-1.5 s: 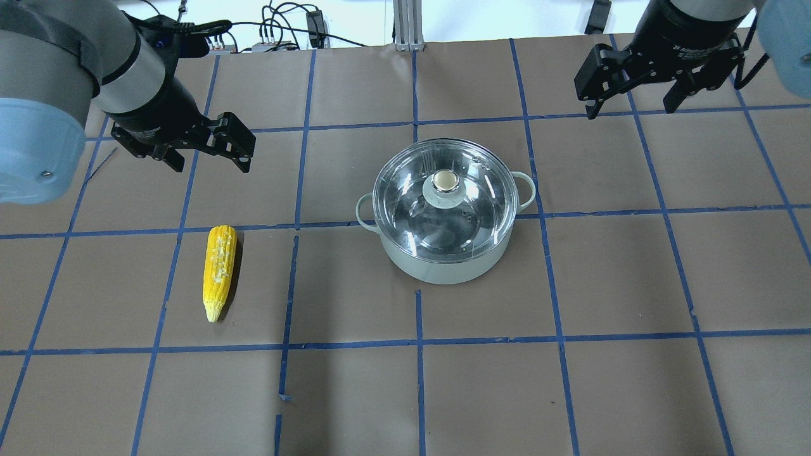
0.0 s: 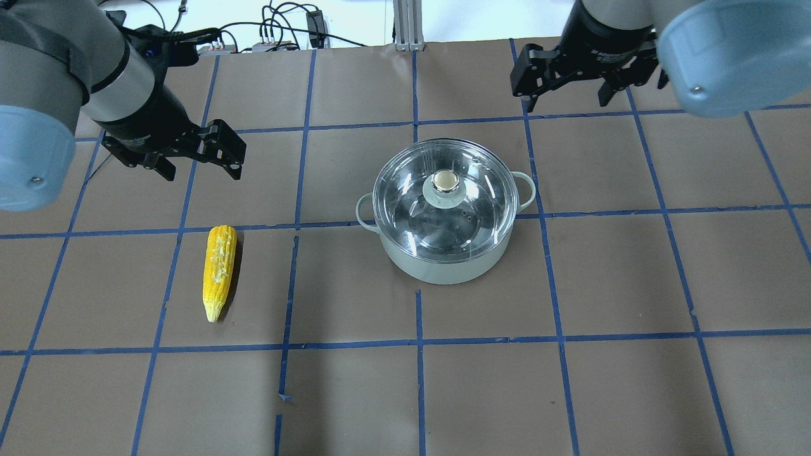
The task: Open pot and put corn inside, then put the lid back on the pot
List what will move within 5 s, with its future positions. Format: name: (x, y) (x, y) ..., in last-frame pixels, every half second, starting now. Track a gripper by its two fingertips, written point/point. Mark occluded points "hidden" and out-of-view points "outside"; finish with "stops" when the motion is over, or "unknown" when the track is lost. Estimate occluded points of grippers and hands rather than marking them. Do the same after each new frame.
yellow corn cob: (219, 271) (219, 271) (219, 271) (219, 271) (219, 271) (218, 272) (217, 274) (214, 273) (204, 265) (210, 250) (220, 233)
glass pot lid with knob: (445, 200) (445, 200) (445, 200) (445, 200) (445, 200) (445, 200) (445, 200) (445, 200) (447, 198) (449, 190) (452, 181)
robot's left gripper: (176, 171)/(236, 170) (163, 186)/(219, 183) (201, 209)/(248, 206) (196, 233)/(241, 229) (197, 241)/(242, 237) (200, 244)/(244, 240) (203, 249)/(245, 245) (204, 248)/(225, 245) (201, 236)/(214, 235) (198, 215)/(211, 213) (213, 193)/(225, 191)
robot's right gripper: (531, 107)/(599, 102) (461, 131)/(523, 124) (420, 164)/(476, 158) (418, 174)/(471, 167) (423, 172)/(474, 165) (423, 178)/(471, 170) (427, 186)/(470, 179) (430, 187)/(468, 180) (433, 187)/(465, 182) (434, 186)/(462, 182) (434, 179)/(462, 175)

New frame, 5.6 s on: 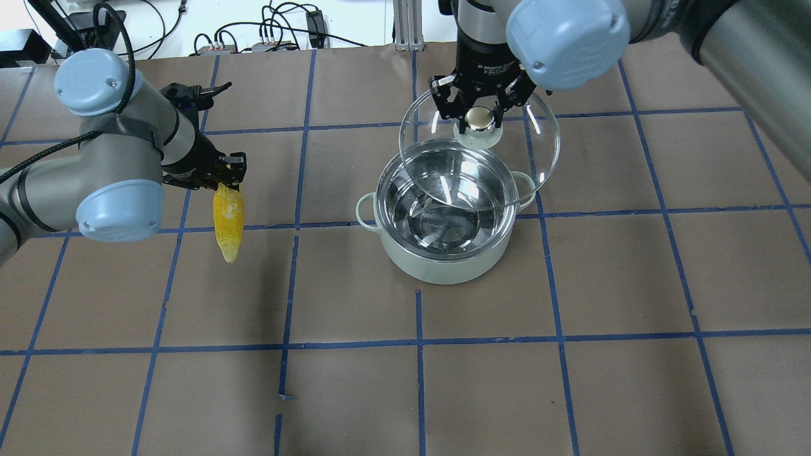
yellow corn cob: (228, 219) (266, 207) (346, 184) (384, 186) (423, 188) (447, 191) (445, 199) (443, 206) stops
glass pot lid with knob: (479, 147) (547, 117) (577, 129) (595, 131) (613, 133) (625, 134) (626, 135) (627, 135) (604, 141) (537, 162) (496, 185)
robot's left gripper: (223, 185)/(235, 183) (257, 169)/(269, 167) (342, 150)/(355, 148) (399, 148)/(412, 147) (434, 155)/(446, 153) (433, 161)/(448, 159) (416, 160)/(462, 152) (401, 145)/(452, 138) (335, 126)/(387, 123) (276, 152)/(329, 150) (228, 147)/(281, 146)
robot's right gripper: (462, 130)/(494, 125) (536, 92)/(571, 89) (560, 110)/(598, 108) (563, 123)/(603, 120) (588, 117)/(627, 114) (614, 110)/(653, 108) (615, 110)/(654, 107) (614, 111)/(653, 108) (591, 118)/(630, 117) (516, 142)/(553, 141) (478, 166)/(512, 167)

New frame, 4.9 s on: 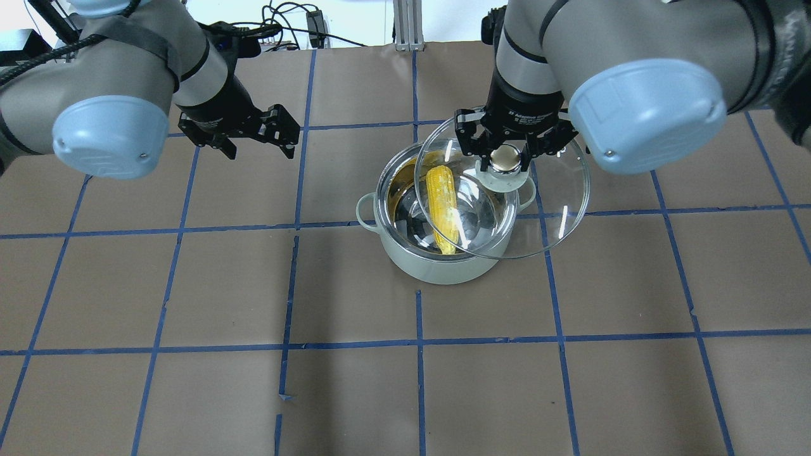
glass pot lid with knob: (502, 185) (470, 183) (441, 182) (441, 189) stops
robot's left gripper: (235, 150)/(288, 149) (210, 136)/(265, 136) (201, 139)/(258, 140) (175, 146)/(233, 146) (164, 150)/(222, 150) (152, 159)/(212, 160) stops
robot's right gripper: (484, 165)/(519, 165) (443, 163)/(475, 164) (426, 167)/(455, 168) (427, 176)/(456, 176) (430, 182)/(458, 182) (433, 186)/(462, 186) (432, 175)/(461, 175) (430, 181)/(459, 181) stops

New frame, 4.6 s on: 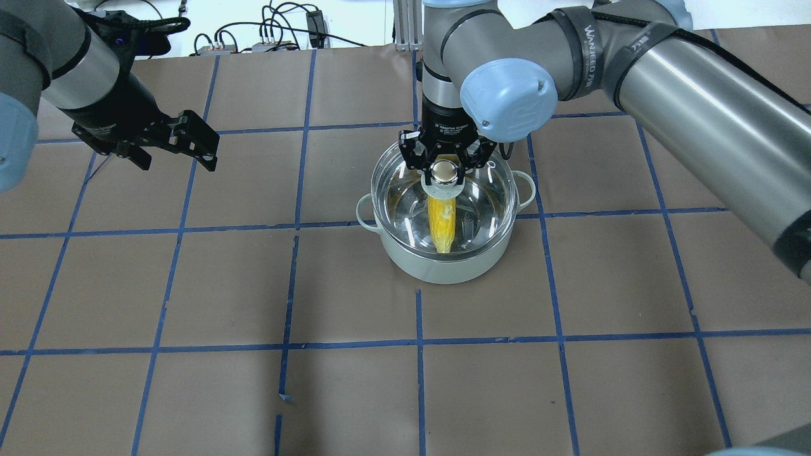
robot's right gripper: (430, 181)/(459, 181) (430, 183)/(459, 183) (431, 185)/(460, 185) (432, 188)/(461, 187) (433, 190)/(462, 190) (432, 187)/(462, 187) (422, 172)/(468, 172) (451, 104)/(500, 102) (527, 67)/(590, 66) (581, 104)/(652, 106) (588, 145)/(660, 146)

